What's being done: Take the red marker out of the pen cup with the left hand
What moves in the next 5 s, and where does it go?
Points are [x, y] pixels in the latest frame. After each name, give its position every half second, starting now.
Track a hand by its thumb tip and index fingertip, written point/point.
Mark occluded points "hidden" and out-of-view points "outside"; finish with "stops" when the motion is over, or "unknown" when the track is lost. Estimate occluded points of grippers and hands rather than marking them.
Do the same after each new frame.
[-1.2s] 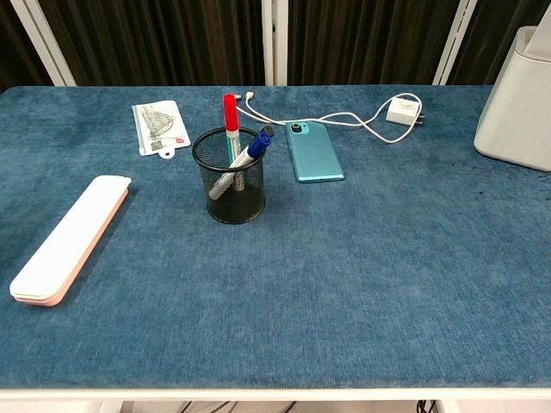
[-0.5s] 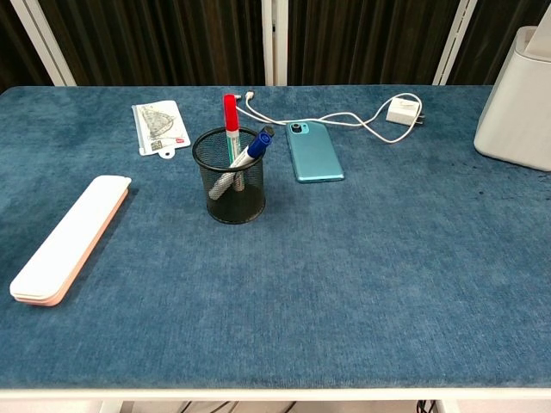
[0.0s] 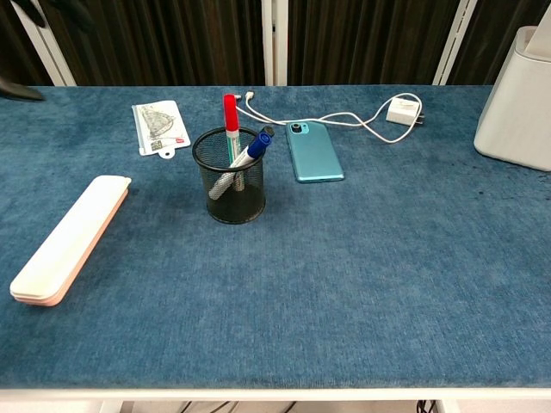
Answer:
red-capped marker: [234, 144] [234, 144] [234, 144] [234, 144] [234, 144] [234, 144] [236, 143] [236, 138] [230, 92] [168, 28] [115, 75]
black and white robot hand: [44, 98]/[89, 28] [152, 104]/[186, 59] [213, 106]/[236, 77] [219, 116]/[235, 93] [221, 117]/[234, 100] [225, 115]/[236, 103] [228, 114]/[237, 103] [227, 109]/[235, 98] [215, 55]/[222, 40] outside [82, 59]/[84, 45]

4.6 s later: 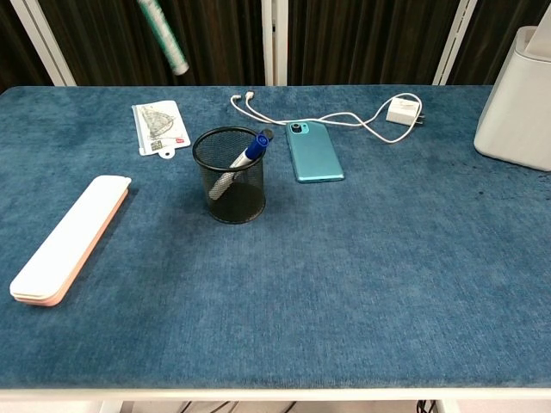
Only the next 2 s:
red-capped marker: [153, 15] [105, 89] [99, 127] [120, 146] [120, 146]
black and white robot hand: outside [82, 59]/[84, 45] [75, 89]/[91, 69] [59, 52]/[73, 0] outside

